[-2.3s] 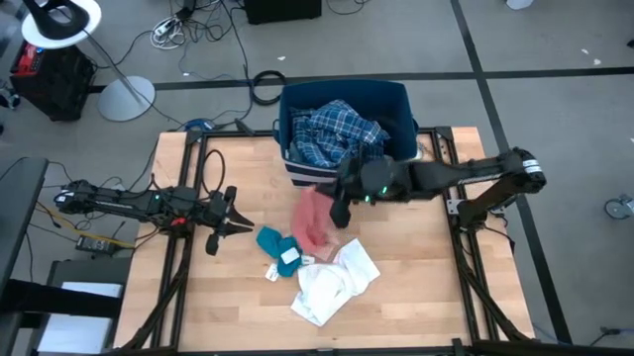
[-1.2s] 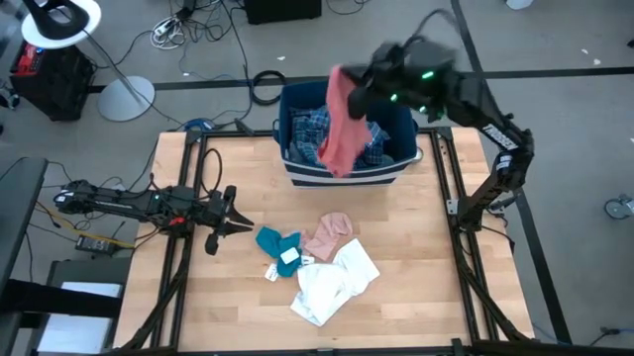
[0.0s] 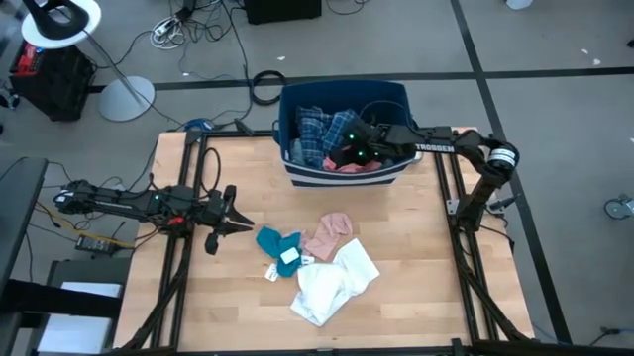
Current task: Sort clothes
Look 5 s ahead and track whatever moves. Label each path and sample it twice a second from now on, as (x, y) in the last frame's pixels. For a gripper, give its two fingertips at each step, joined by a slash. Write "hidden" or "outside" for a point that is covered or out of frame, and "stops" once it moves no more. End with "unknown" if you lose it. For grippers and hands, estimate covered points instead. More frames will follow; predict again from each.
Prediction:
light pink sock: (329, 234) (329, 234) (329, 234) (329, 234) (329, 234) (328, 236) (326, 236) (335, 217) (335, 153) (335, 140) (336, 141)
robot's right gripper: (343, 166)/(344, 166) (344, 147)/(351, 146) (363, 129)/(368, 124) (339, 184)/(342, 175) (323, 233)/(326, 223) (331, 234)/(336, 226) (330, 238)/(336, 231) (339, 224)/(339, 224) (344, 151)/(344, 151) (348, 118)/(348, 117) (337, 154)/(338, 154)

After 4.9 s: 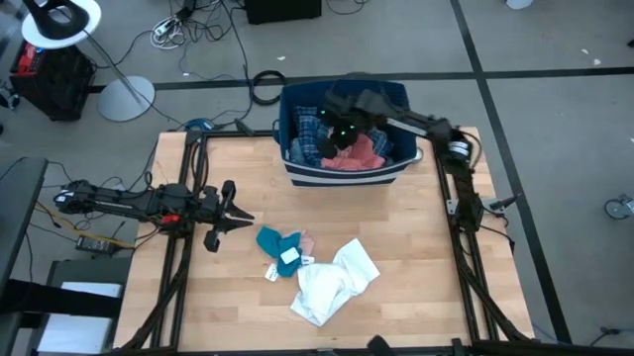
robot's left gripper: (254, 218)/(252, 223) (254, 219)/(253, 224) (254, 219)/(253, 224) (255, 219)/(253, 224) (254, 219)/(253, 224) (255, 218)/(253, 222) (255, 218)/(253, 222) (259, 216)/(258, 219) (266, 228)/(265, 236) (260, 233)/(261, 242) (262, 226)/(264, 235)
robot's right gripper: (339, 147)/(339, 147) (331, 159)/(333, 158) (335, 135)/(343, 130) (354, 138)/(361, 130) (359, 166)/(365, 157) (341, 205)/(348, 196) (340, 225)/(346, 218) (357, 236)/(363, 227) (360, 238)/(367, 230) (362, 237)/(369, 229) (374, 250)/(382, 242)

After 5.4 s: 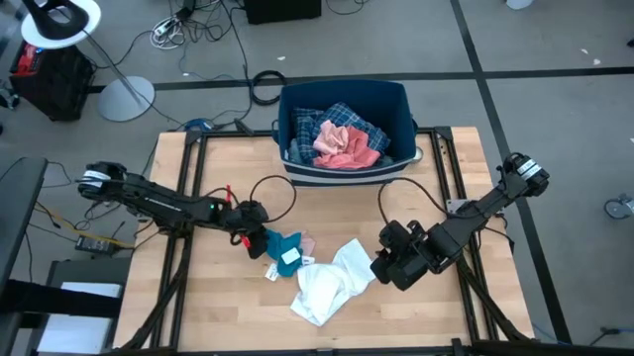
teal sock: (272, 242) (273, 239) (284, 205) (305, 150) (319, 128) (319, 132) (314, 135) stops
robot's left gripper: (268, 230)/(271, 237) (270, 229)/(271, 229) (278, 198)/(278, 198) (288, 139)/(288, 139) (313, 101)/(315, 102) (325, 118)/(330, 122) (320, 138)/(322, 145) (317, 194)/(318, 204) (294, 227)/(297, 234) (286, 239)/(289, 245) (289, 239)/(289, 240)
robot's right gripper: (377, 253)/(385, 245) (391, 262)/(395, 256) (391, 261)/(391, 260) (388, 259)/(388, 259) (381, 258)/(381, 258) (380, 258)/(380, 258) (379, 257)/(379, 256) (379, 256)/(379, 256) (374, 250)/(374, 250) stops

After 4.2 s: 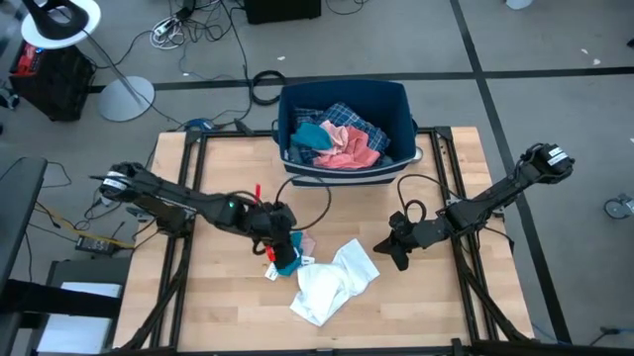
teal sock with white tag: (288, 255) (288, 255) (288, 255) (288, 255) (288, 255) (289, 254) (291, 251) (293, 248) (297, 244) (295, 238) (301, 237)

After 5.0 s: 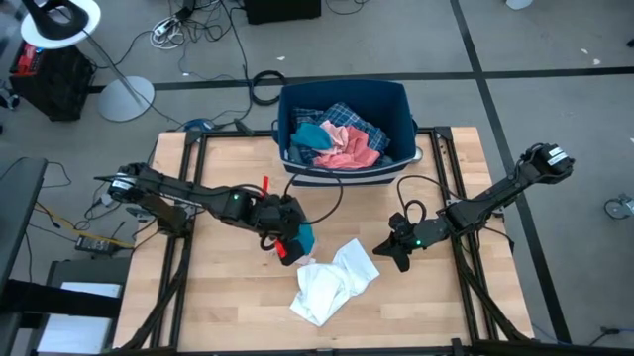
teal sock with white tag: (301, 237) (319, 177) (330, 142) (334, 132) stops
robot's left gripper: (300, 233)/(300, 233) (319, 183)/(319, 183) (331, 125)/(331, 125) (330, 124)/(333, 130) (324, 116)/(329, 125) (310, 105)/(315, 115) (287, 129)/(292, 143) (288, 186)/(292, 199) (286, 220)/(290, 231) (276, 228)/(279, 238) (280, 237)/(281, 248)
robot's right gripper: (374, 252)/(374, 252) (373, 252)/(373, 252) (372, 249)/(372, 249) (369, 234)/(369, 234) (368, 229)/(368, 229) (368, 229)/(368, 229) (368, 235)/(368, 235) stops

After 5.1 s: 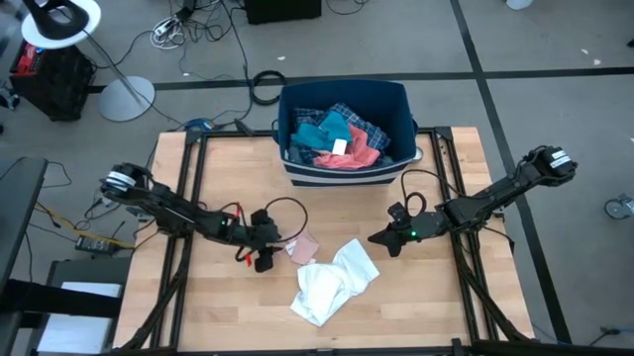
light pink sock with white tag: (296, 245) (299, 247) (288, 234) (287, 206) (312, 169) (336, 133) (354, 115) (356, 127) (356, 130) stops
robot's left gripper: (281, 237)/(282, 249) (285, 246)/(285, 246) (272, 232)/(272, 232) (277, 208)/(277, 208) (287, 157)/(287, 157) (319, 102)/(319, 102) (342, 99)/(342, 99) (350, 131)/(350, 131) (350, 140)/(351, 142) (352, 142)/(355, 146) (344, 127)/(346, 133)

